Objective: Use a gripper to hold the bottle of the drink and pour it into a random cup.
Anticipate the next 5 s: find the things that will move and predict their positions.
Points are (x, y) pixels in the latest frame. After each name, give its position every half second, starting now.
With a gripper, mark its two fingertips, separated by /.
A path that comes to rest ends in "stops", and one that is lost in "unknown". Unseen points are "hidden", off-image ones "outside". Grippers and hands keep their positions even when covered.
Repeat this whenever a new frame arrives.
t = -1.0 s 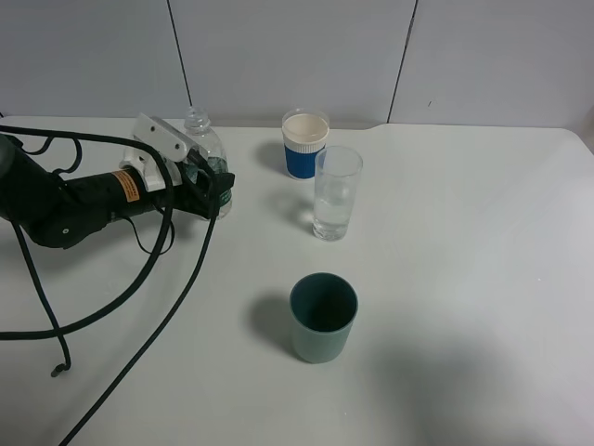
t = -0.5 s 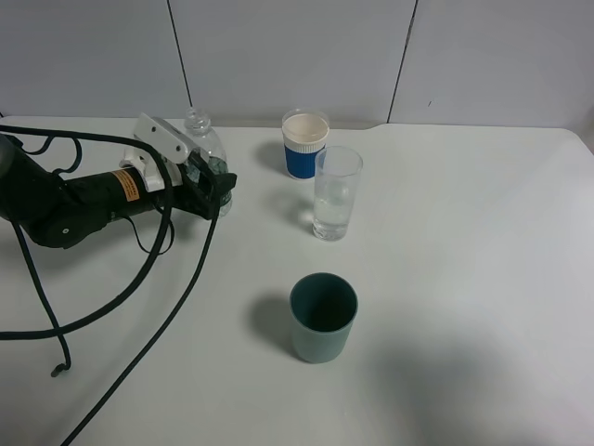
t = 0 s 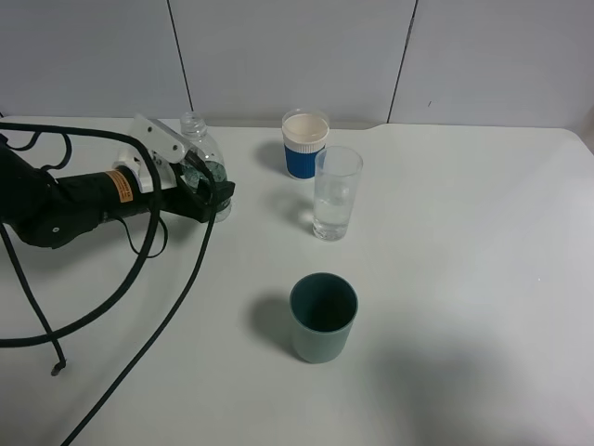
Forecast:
black gripper: (234, 188)/(215, 162) (180, 199)/(132, 177) (96, 177)/(42, 165) outside outside outside outside outside outside outside outside

